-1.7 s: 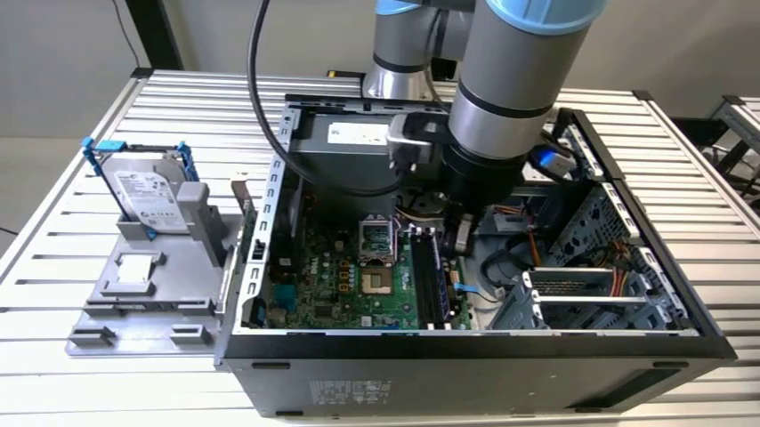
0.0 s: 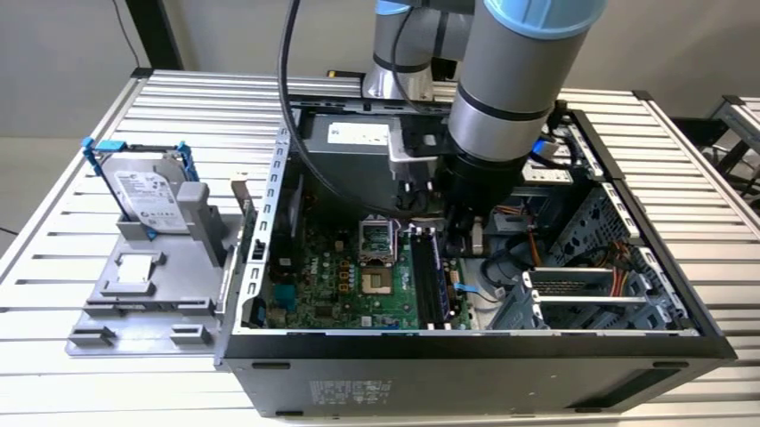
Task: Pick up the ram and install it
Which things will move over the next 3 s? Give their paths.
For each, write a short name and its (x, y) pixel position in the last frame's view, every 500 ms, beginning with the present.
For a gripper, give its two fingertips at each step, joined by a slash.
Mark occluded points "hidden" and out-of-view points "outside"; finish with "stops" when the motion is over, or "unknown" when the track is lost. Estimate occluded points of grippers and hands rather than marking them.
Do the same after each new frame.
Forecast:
gripper: (446, 253)/(446, 253) (445, 257)/(445, 257) (444, 261)/(444, 261) (443, 263)/(443, 263) (444, 268)/(444, 268) (445, 272)/(445, 272) (445, 275)/(445, 275)

